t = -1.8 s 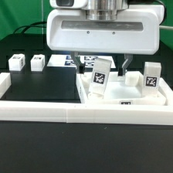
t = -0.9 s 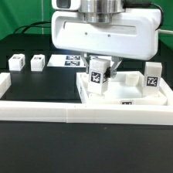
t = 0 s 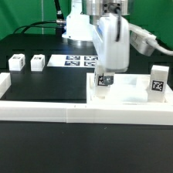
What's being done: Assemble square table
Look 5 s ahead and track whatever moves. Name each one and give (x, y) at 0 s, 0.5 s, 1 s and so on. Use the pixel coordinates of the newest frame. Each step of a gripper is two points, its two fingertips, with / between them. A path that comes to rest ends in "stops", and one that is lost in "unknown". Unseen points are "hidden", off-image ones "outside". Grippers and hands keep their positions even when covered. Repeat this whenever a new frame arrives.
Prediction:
gripper: (106, 77)/(108, 82) (107, 76)/(111, 84) (97, 75)/(120, 83) (79, 74)/(114, 76) (87, 74)/(106, 77) (90, 74)/(101, 78) (91, 74)/(92, 79) (90, 71)/(99, 80) (84, 70)/(111, 75) (83, 75)/(118, 75) (92, 75)/(107, 76)

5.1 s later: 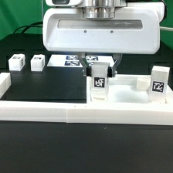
gripper: (92, 75)/(107, 76) (91, 74)/(102, 77) (92, 73)/(93, 77) (94, 73)/(94, 78) (86, 68)/(105, 74) (84, 70)/(116, 73) (84, 73)/(119, 74) (88, 73)/(122, 74) (95, 73)/(110, 74) (96, 72)/(106, 76) (99, 72)/(100, 77)

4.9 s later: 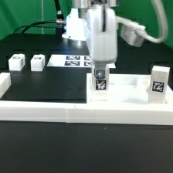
white table leg: (101, 83) (101, 84) (100, 83) (98, 83) (96, 83) (98, 83) (100, 84) stops
gripper: (98, 72)/(99, 77) (99, 70)/(101, 79) (89, 72)/(113, 79) (78, 75)/(113, 76) (86, 75)/(106, 77) (89, 74)/(100, 77) (98, 75)/(99, 80) (101, 75)/(97, 80) (93, 74)/(105, 83) (87, 75)/(112, 81) (84, 78)/(116, 81)

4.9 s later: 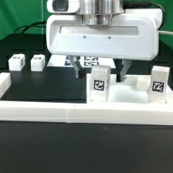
gripper: (84, 78)/(117, 81) (93, 78)/(107, 80) (94, 77)/(101, 81) (102, 77)/(100, 83) (103, 77)/(98, 82) (103, 76)/(96, 83) (105, 74)/(93, 86) (105, 75)/(93, 87) (105, 69)/(96, 81) (101, 53)/(108, 61) (88, 54)/(114, 57)

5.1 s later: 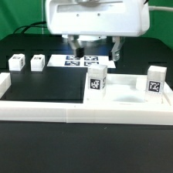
white table leg: (97, 83) (97, 83) (97, 83) (97, 83) (96, 83) (93, 83) (91, 82) (90, 82) (86, 81) (95, 80) (98, 78)
white square tabletop: (125, 94) (125, 94) (125, 94) (125, 94) (124, 94) (121, 93) (119, 93) (118, 93) (112, 91) (105, 88) (94, 84)
white table leg: (155, 85) (155, 85) (155, 85) (155, 85) (154, 85) (152, 85) (149, 85) (148, 84) (143, 81) (142, 75) (131, 68)
gripper: (82, 57)/(110, 59) (67, 61)/(100, 61) (70, 68)/(102, 67) (67, 88)/(97, 88) (66, 88)/(96, 90) (69, 88)/(92, 89) (79, 89)/(82, 89) (79, 89)/(82, 89) (78, 89)/(80, 89) (73, 89)/(75, 89) (71, 88)/(73, 88)

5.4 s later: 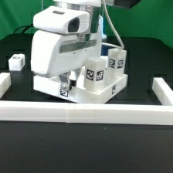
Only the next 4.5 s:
white table leg: (95, 75) (103, 75) (98, 74) (104, 72) (130, 68) (125, 59) (114, 50) (109, 51) (103, 51) (100, 53)
white square tabletop: (82, 83) (75, 85) (64, 85) (64, 84) (86, 77) (77, 72) (69, 71) (65, 74) (59, 76) (57, 79)
white table leg: (116, 64) (99, 60) (80, 59) (75, 59) (95, 52) (79, 41) (68, 36) (60, 40) (52, 42) (48, 47)
gripper: (67, 88)/(68, 88) (78, 93)/(78, 92) (75, 92)/(75, 91) (85, 92)/(83, 91) (116, 90)/(114, 88) (109, 87)/(107, 86) (108, 86)/(105, 84) (106, 86)/(103, 85) (98, 85)/(96, 83) (97, 87)/(95, 86)

